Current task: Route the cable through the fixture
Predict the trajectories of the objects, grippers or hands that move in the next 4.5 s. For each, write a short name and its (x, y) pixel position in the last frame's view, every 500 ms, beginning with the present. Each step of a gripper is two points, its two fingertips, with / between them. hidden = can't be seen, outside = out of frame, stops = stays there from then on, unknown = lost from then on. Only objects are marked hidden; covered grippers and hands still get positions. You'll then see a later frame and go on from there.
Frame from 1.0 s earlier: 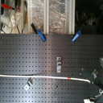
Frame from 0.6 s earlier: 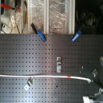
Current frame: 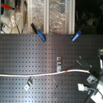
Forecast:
white cable with red mark: (48, 74) (47, 74) (46, 74) (45, 75) (45, 75) (45, 75) (45, 76) (45, 77) (45, 77) (43, 77)
robot's right gripper: (94, 48)/(95, 47) (91, 45)/(91, 44) (90, 45)/(90, 44) (87, 48)/(87, 47) (87, 47)/(86, 46) (87, 47)/(86, 46) (87, 48)/(87, 47) (87, 49)/(86, 48) (86, 50)/(86, 49) (82, 49)/(82, 48)

